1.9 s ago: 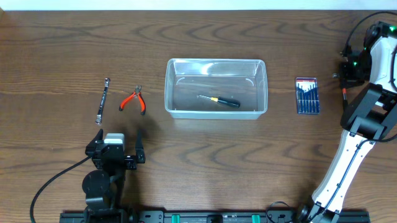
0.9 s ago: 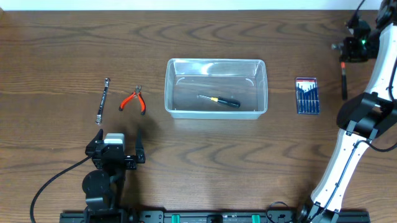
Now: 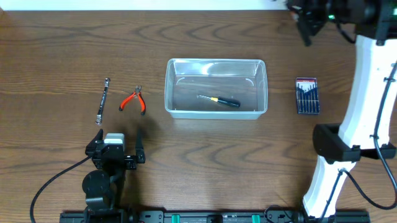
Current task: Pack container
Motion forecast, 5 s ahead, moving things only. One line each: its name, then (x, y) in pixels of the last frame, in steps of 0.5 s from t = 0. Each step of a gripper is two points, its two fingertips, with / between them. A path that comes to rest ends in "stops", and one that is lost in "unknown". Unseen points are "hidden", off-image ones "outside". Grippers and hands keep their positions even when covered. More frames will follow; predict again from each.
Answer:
small hammer with black and red handle: (299, 24) (273, 31) (246, 38) (241, 53) (231, 64) (227, 70) (225, 75) (223, 80) (224, 87) (225, 90) (227, 90)
robot's right gripper: (284, 6)/(285, 5) (249, 28)/(249, 27) (239, 34)/(239, 34) (230, 49)/(230, 48) (219, 60)/(219, 59) (219, 67)/(219, 67) (215, 71)/(215, 70) (214, 77)/(214, 77) (214, 85)/(214, 84) (216, 86)/(216, 86) (217, 87)/(217, 87)

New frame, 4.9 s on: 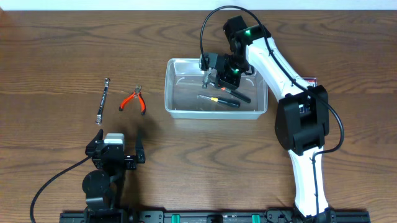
robot's right gripper: (217, 86)/(217, 86) (217, 91)/(217, 90) (216, 91)/(217, 89) (211, 86)/(213, 79) (211, 49)/(228, 23) (288, 31)/(327, 21) (308, 40)/(350, 37) (318, 54)/(355, 58) (304, 64)/(335, 66) (305, 73)/(334, 76) (303, 80)/(330, 80)

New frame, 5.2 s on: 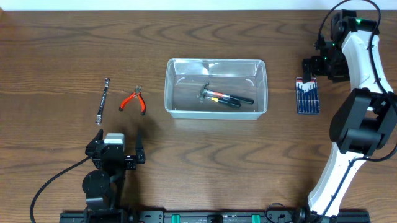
robot's right gripper: (304, 81)/(333, 81) (301, 88)/(329, 89) (296, 86)/(323, 87) (295, 93)/(322, 93) (292, 96)/(319, 97) (289, 95)/(316, 95) (290, 95)/(316, 96) (291, 95)/(318, 96) (291, 95)/(318, 96) (294, 95)/(316, 96) (295, 95)/(315, 96)

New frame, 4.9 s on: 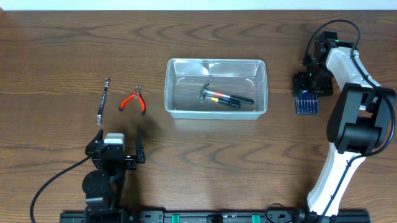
blue precision screwdriver set case: (306, 96) (306, 96) (306, 97) (307, 98) (310, 87) (314, 70) (299, 53) (269, 43) (234, 54) (223, 60) (219, 63)
robot's right gripper: (295, 95)/(315, 96) (296, 95)/(315, 96) (296, 95)/(315, 96) (296, 96)/(315, 97) (299, 95)/(318, 96) (304, 75)/(324, 75) (296, 49)/(318, 46) (254, 46)/(273, 33) (220, 66)/(233, 49) (216, 69)/(226, 50) (213, 73)/(221, 55)

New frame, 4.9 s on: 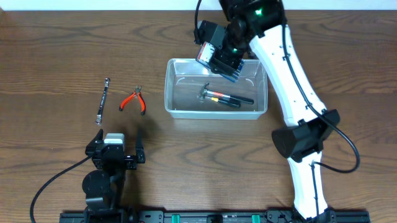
blue precision screwdriver set case: (220, 62) (218, 66) (223, 69) (225, 79) (226, 88) (226, 92) (226, 92) (226, 92) stops
robot's right gripper: (214, 71)/(222, 53) (212, 75)/(220, 57) (219, 80)/(225, 63) (221, 89)/(226, 73) (222, 98)/(227, 83) (222, 101)/(227, 86) (222, 101)/(227, 86) (221, 100)/(227, 86) (220, 103)/(228, 83) (218, 101)/(227, 81) (217, 51)/(236, 26)

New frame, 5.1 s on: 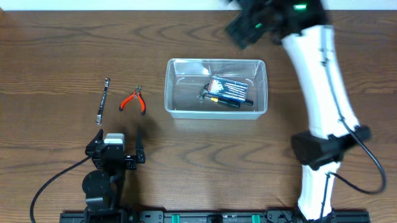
robot's left gripper: (104, 130)/(137, 131) (104, 130)/(137, 131) (104, 130)/(137, 131) (104, 130)/(137, 131) (97, 123)/(133, 122) (88, 87)/(122, 84) (68, 107)/(100, 98) (61, 82)/(93, 79) (65, 78)/(96, 77) (70, 86)/(100, 83) (77, 91)/(105, 88)
robot's right gripper: (232, 32)/(258, 8) (353, 17)/(395, 23) (349, 42)/(383, 54) (334, 66)/(364, 78) stops

